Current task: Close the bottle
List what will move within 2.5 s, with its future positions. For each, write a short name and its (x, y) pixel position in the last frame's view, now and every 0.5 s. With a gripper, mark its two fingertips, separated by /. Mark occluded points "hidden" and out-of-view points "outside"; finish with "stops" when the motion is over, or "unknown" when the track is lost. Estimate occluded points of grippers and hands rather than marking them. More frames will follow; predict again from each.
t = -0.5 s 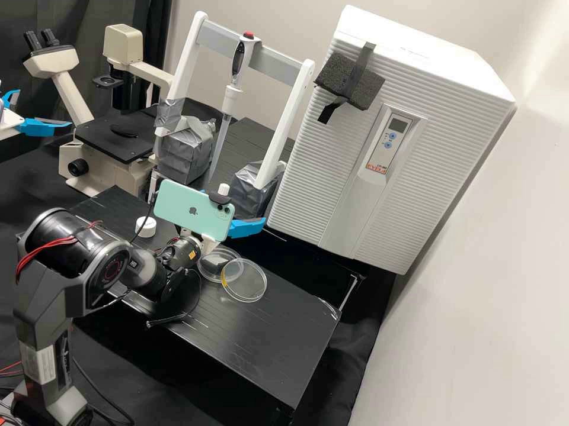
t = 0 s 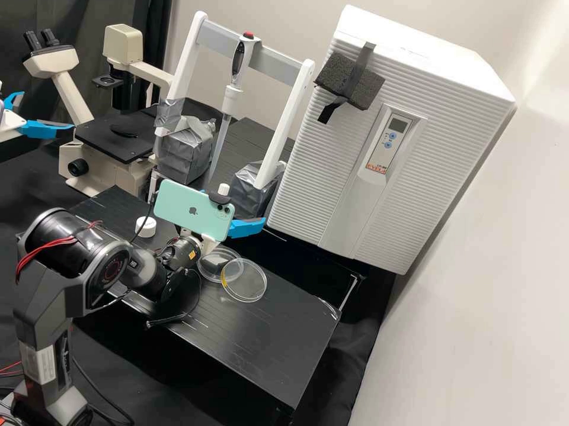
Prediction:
robot's left gripper: (77, 132)/(20, 101) (92, 153)/(55, 114) (87, 175)/(60, 138) (79, 181)/(50, 147) (77, 183)/(49, 148) (80, 198)/(59, 160)

